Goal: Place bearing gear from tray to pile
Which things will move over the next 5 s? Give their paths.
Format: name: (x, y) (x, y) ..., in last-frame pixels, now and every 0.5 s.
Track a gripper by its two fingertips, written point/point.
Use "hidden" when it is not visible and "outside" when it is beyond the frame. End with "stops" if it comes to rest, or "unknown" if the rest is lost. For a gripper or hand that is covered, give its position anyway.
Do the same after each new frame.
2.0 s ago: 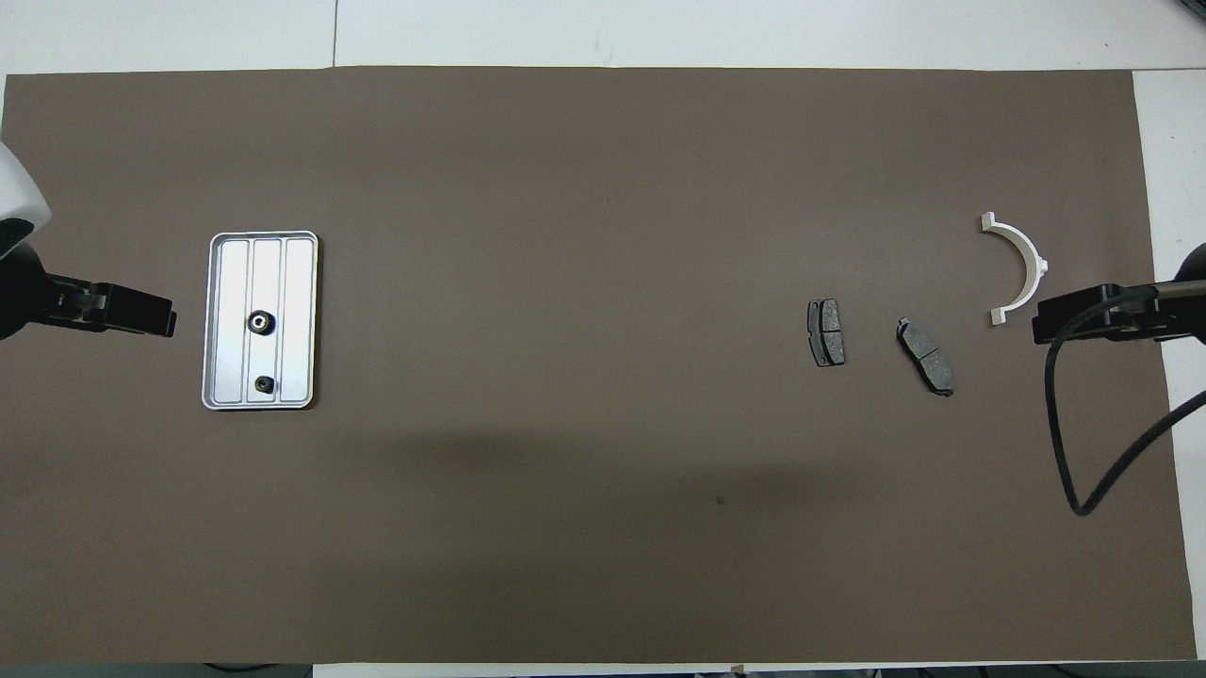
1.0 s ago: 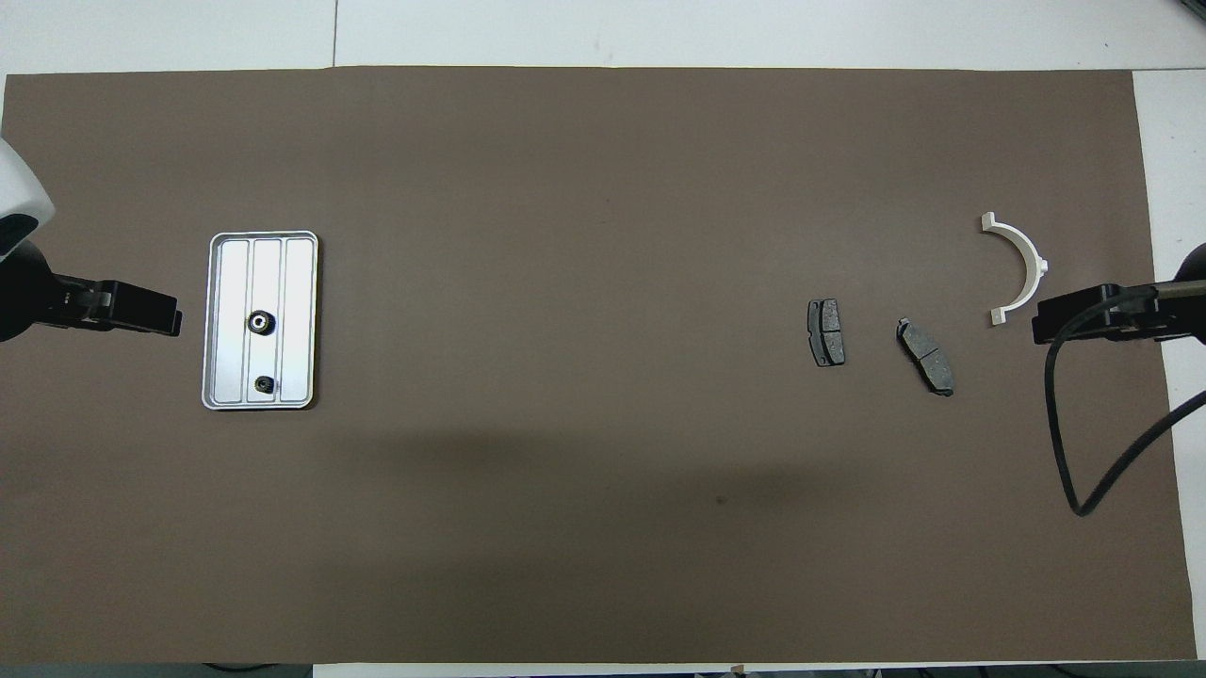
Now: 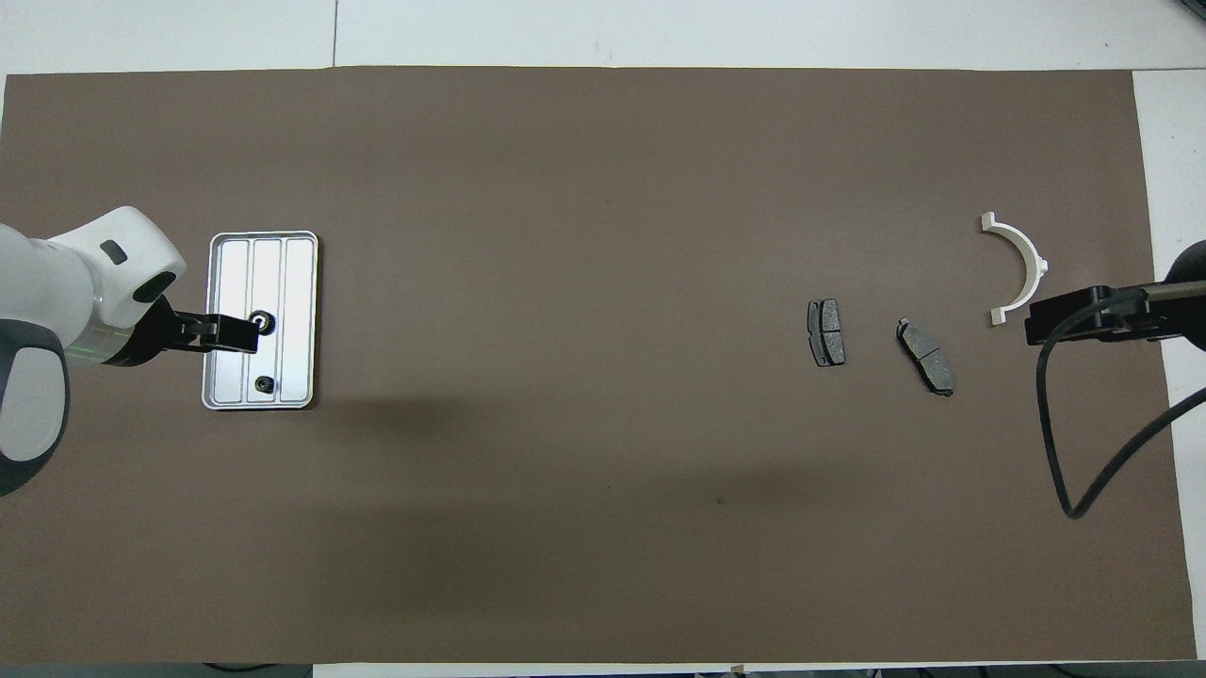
small black bearing gear: (264, 384) (264, 384) (264, 384) hidden hidden hidden hidden (268, 377) (301, 349) (369, 313) hidden
robot's left gripper: (247, 341)/(164, 339) (264, 354)/(190, 352) (272, 371)/(202, 368) (284, 380)/(216, 378) (290, 380)/(224, 378) (292, 381)/(227, 378) (294, 385)/(229, 382) (274, 385)/(258, 384) (268, 357)/(251, 360) (427, 335)/(409, 342) (570, 362)/(553, 369)
robot's right gripper: (1149, 327)/(1036, 331) (1149, 327)/(1036, 331) (1148, 327)/(1036, 331) (1155, 327)/(1043, 330) (1189, 328)/(1076, 325) (1193, 323)/(1080, 320) (1194, 305)/(1080, 302) (1185, 298)/(1071, 296) (1192, 299)/(1078, 296) (1189, 301)/(1075, 298) (1183, 306)/(1071, 304)

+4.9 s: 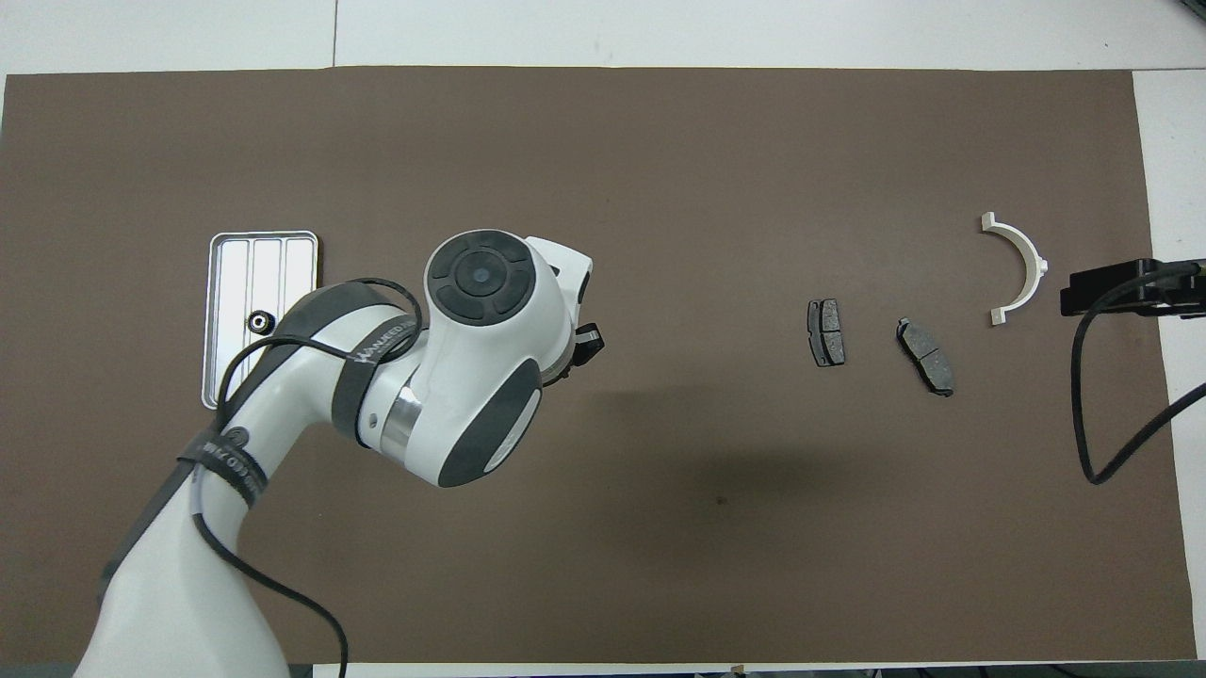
robot's left gripper: (559, 366)/(542, 374) (568, 338)/(553, 345) (567, 346)/(551, 352) (570, 341)/(547, 352) (544, 313)/(479, 339) (334, 298)/(249, 316) (232, 315)/(153, 319) (239, 312)/(165, 315) (267, 305)/(200, 309) (284, 315)/(220, 318) (285, 319)/(231, 322)
robot's right gripper: (1185, 305)/(1072, 302) (1176, 314)/(1064, 312) (1170, 323)/(1059, 321) (1152, 339)/(1044, 337) (1122, 336)/(1020, 331) (995, 341)/(902, 328) (817, 340)/(740, 318) (707, 363)/(639, 336) (656, 359)/(588, 333) (606, 351)/(544, 322) (588, 336)/(528, 307)

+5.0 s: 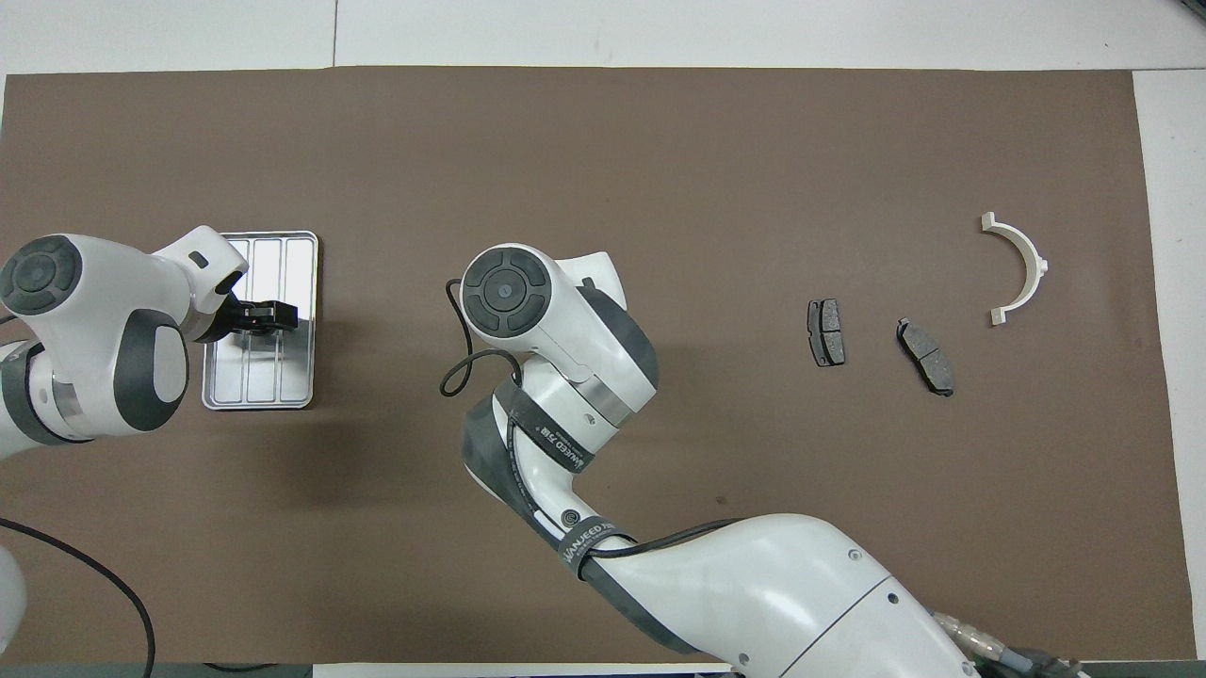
larger black bearing gear: (262, 322) (246, 316) (213, 304) (229, 293) (220, 290) (223, 293) (261, 291) (436, 313) hidden hidden hidden
robot's left gripper: (286, 319)/(230, 322) (266, 330)/(242, 331) (216, 314)/(189, 316) (239, 298)/(210, 306) (222, 293)/(192, 304) (228, 297)/(199, 308) (239, 295)/(209, 305) (436, 321)/(408, 332) (545, 342)/(521, 352) (565, 332)/(542, 341) (566, 333)/(543, 342)
robot's right gripper: (588, 336)/(528, 308) (591, 346)/(532, 317) (594, 352)/(539, 326) (588, 351)/(541, 328) (575, 347)/(558, 339) (578, 349)/(564, 342) (646, 291)/(629, 285) (808, 229)/(788, 229) (945, 210)/(924, 214) (961, 220)/(941, 224) (941, 241)/(924, 244)

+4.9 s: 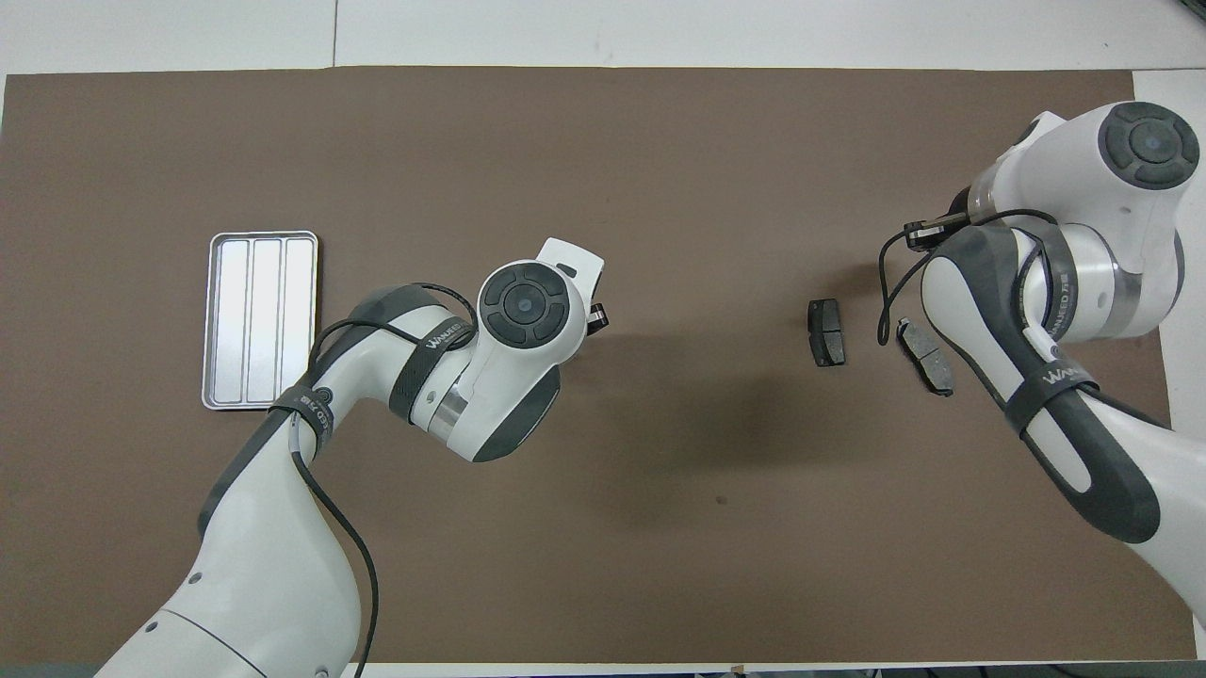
robot's left gripper: (566, 332)/(543, 341) (564, 337)/(542, 346) (562, 340)/(539, 349) (547, 312)/(484, 337) (345, 302)/(261, 320) (129, 340)/(33, 356) (65, 343)/outside (135, 295)/(26, 292) (214, 334)/(114, 323) (222, 347)/(125, 337) (212, 342)/(115, 333)
robot's right gripper: (940, 239)/(922, 242) (950, 239)/(933, 242) (951, 240)/(934, 241) (948, 239)/(931, 240) (942, 238)/(925, 239) (953, 237)/(914, 240) (959, 226)/(892, 233) (910, 249)/(832, 246) (780, 296)/(701, 275) (690, 343)/(616, 313) (645, 355)/(574, 328)

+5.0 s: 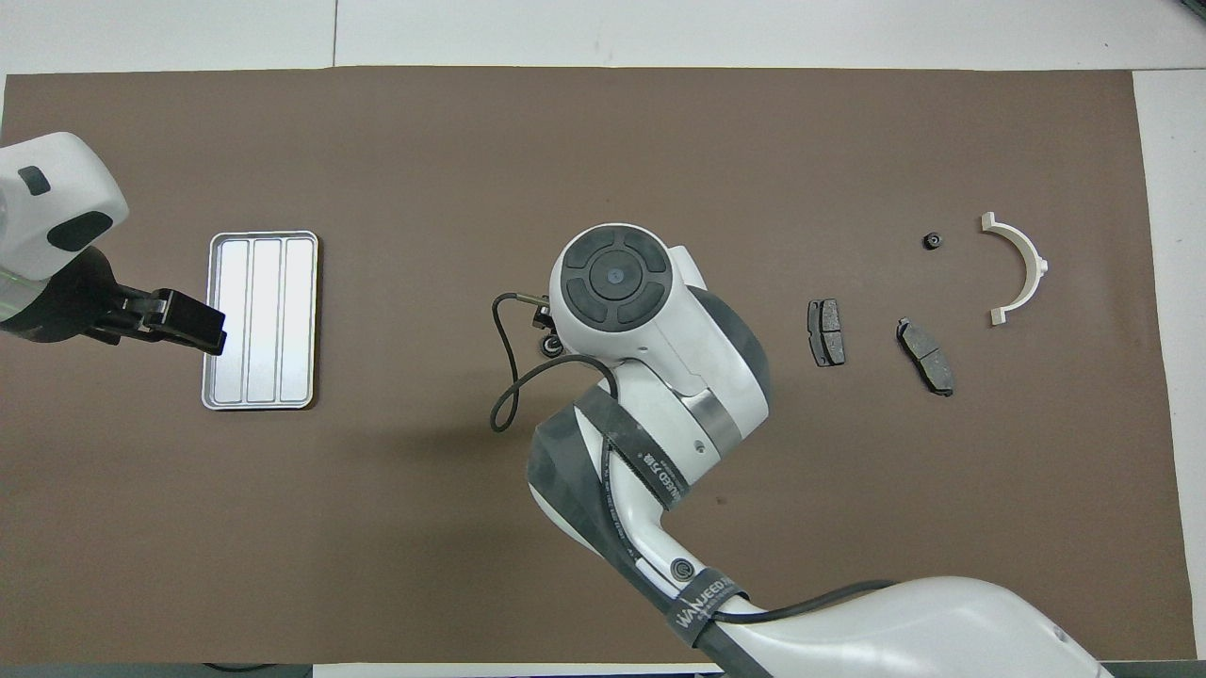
robot's left gripper: (212, 341)/(115, 333) (208, 337)/(110, 329) (200, 335)/(102, 329) (188, 319)/(89, 315) (187, 306)/(88, 301) stops
robot's right gripper: (640, 356)/(570, 331) (597, 364)/(534, 342) (583, 353)/(522, 331) (589, 356)/(530, 334) (580, 358)/(531, 339) (566, 352)/(544, 343) (575, 351)/(553, 342) (662, 281)/(635, 273) (840, 211)/(809, 212) (902, 210)/(875, 213) (895, 225)/(870, 227)

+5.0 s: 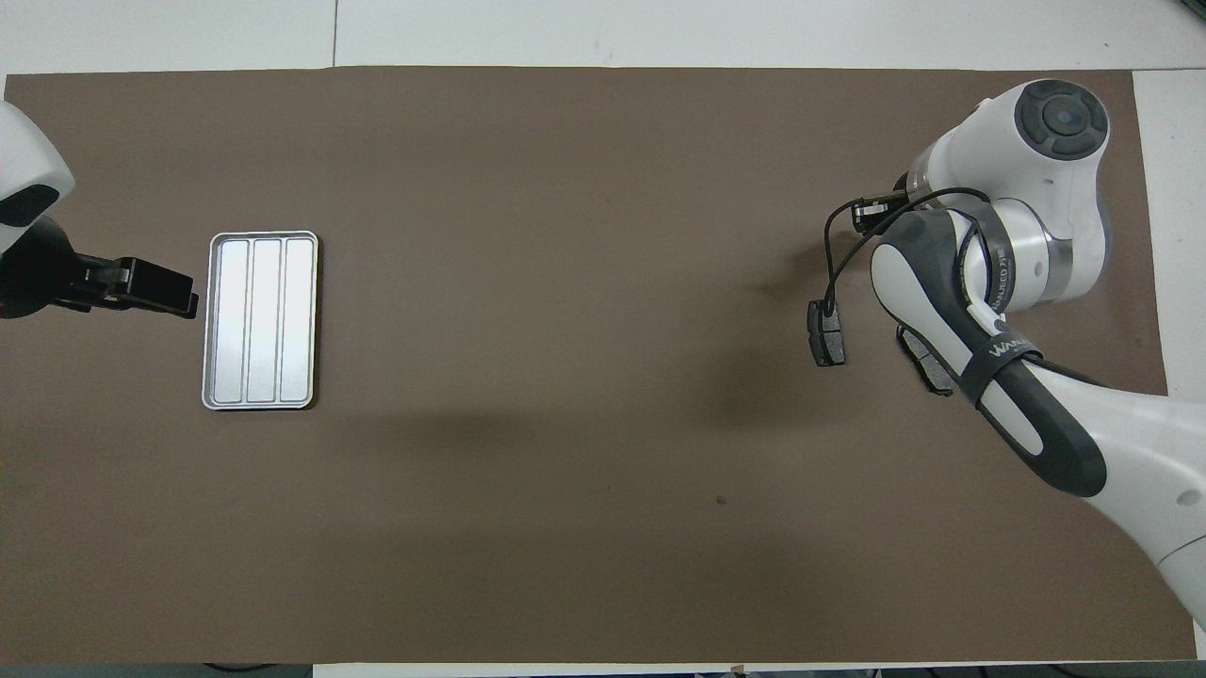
robot's right gripper: (892, 226)/(868, 228) (869, 228)/(846, 230) (870, 228)/(840, 231) (899, 224)/(835, 229) (942, 211)/(869, 221) (952, 203)/(877, 214) (954, 205)/(877, 215) (1028, 240)/(939, 245) (1081, 305)/(978, 312) (1099, 328)/(993, 335) (1090, 315)/(987, 321)

